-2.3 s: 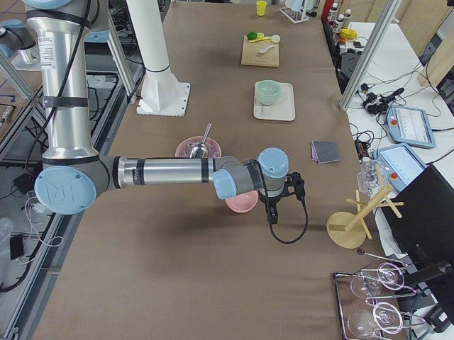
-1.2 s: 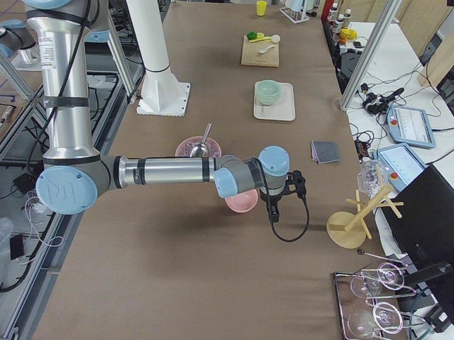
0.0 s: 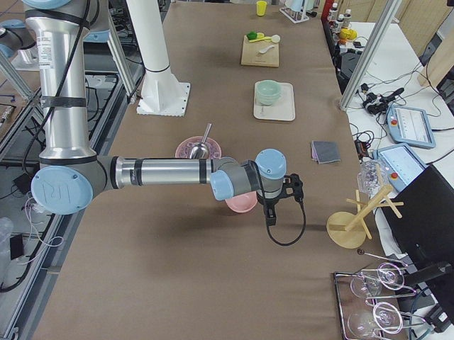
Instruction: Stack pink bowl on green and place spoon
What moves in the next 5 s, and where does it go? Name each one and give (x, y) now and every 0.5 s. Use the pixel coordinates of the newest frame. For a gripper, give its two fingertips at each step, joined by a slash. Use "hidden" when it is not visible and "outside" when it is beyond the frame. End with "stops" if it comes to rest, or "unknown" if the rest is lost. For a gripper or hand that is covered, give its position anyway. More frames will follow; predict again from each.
small pink bowl: (241, 200) (241, 200) (240, 200) (240, 200) (240, 200) (246, 191) (254, 177) (264, 135) (271, 94) (272, 82) (273, 75)
robot's left gripper: outside outside outside outside outside outside (262, 1)/(261, 7) (265, 23)/(266, 28) (265, 33)/(270, 38) (263, 42)/(269, 47) (263, 46)/(266, 50)
robot's right gripper: (265, 198)/(269, 221) (264, 195)/(268, 217) (254, 191)/(258, 211) (246, 195)/(250, 213) (243, 203)/(246, 217) (242, 213)/(243, 214) (254, 194)/(254, 195) (273, 141)/(273, 142) (270, 98)/(270, 98) (270, 84)/(270, 85) (271, 84)/(271, 85)

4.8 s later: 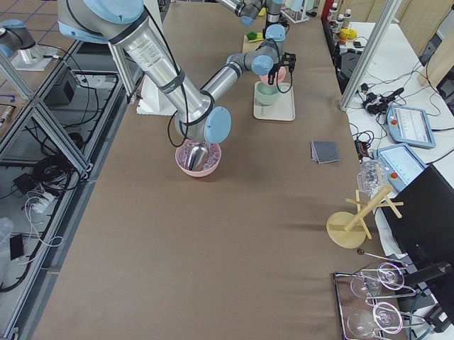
small pink bowl: (273, 75) (273, 76) (271, 81) (269, 87) stops
robot's left gripper: (263, 45)/(267, 49) (264, 48)/(265, 50) (265, 49)/(266, 50) (271, 50)/(273, 51) (276, 59)/(278, 59) (269, 74)/(271, 75) (267, 77)/(271, 79) (267, 66)/(274, 69) (262, 36)/(264, 40) (258, 12)/(255, 18) (257, 4)/(254, 9)
robot's right gripper: (270, 84)/(270, 85) (271, 85)/(271, 86) (270, 86)/(270, 87) (269, 78)/(267, 90) (276, 88)/(273, 104) (280, 115)/(279, 132) (280, 121)/(279, 139) (281, 128)/(281, 146) (280, 164)/(284, 184) (273, 200)/(280, 222) (267, 208)/(276, 230)

